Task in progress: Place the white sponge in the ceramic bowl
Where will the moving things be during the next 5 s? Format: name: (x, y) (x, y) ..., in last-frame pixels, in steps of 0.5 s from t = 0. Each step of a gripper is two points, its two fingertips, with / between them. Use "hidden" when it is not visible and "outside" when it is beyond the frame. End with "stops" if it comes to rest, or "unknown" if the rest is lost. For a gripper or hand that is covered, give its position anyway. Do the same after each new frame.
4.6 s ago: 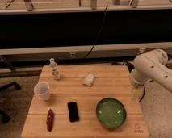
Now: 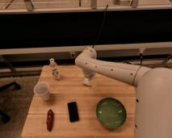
robot's right gripper: (94, 89)/(86, 75) (94, 89)/(85, 76) (94, 90)/(85, 77) (94, 91)/(84, 78) (94, 91)/(84, 78) (94, 91)/(84, 79) (94, 92)/(83, 80) (94, 92)/(83, 80) (94, 92)/(82, 81) (94, 93)/(81, 82) (93, 93)/(80, 83)

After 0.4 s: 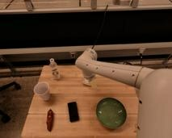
robot's right gripper: (94, 89)/(85, 76) (94, 90)/(85, 77) (94, 90)/(84, 78) (94, 91)/(84, 78) (94, 91)/(84, 79) (94, 92)/(83, 80) (94, 92)/(83, 80) (94, 92)/(82, 81) (94, 93)/(81, 82) (93, 93)/(80, 83) (92, 93)/(82, 86)

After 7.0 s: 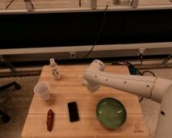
white sponge: (89, 80) (89, 80) (89, 80) (89, 80) (89, 80) (89, 80) (89, 80) (89, 81) (90, 81) (96, 81) (101, 86)
robot's right gripper: (91, 93)/(90, 93) (93, 94)/(92, 94) (96, 95)/(88, 91) (98, 87)/(84, 79) (96, 84)/(82, 77) (96, 84)/(82, 78) (95, 84)/(83, 78) (92, 83)/(87, 81) (91, 80)/(90, 80) (97, 82)/(96, 82) (101, 87)/(100, 87)

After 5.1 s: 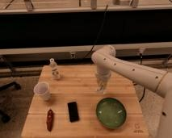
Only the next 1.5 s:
white sponge: (102, 88) (109, 98) (111, 105) (110, 106)
robot's right gripper: (103, 89)/(102, 89) (111, 98)/(110, 97) (111, 103)/(110, 103) (114, 105)/(106, 103)

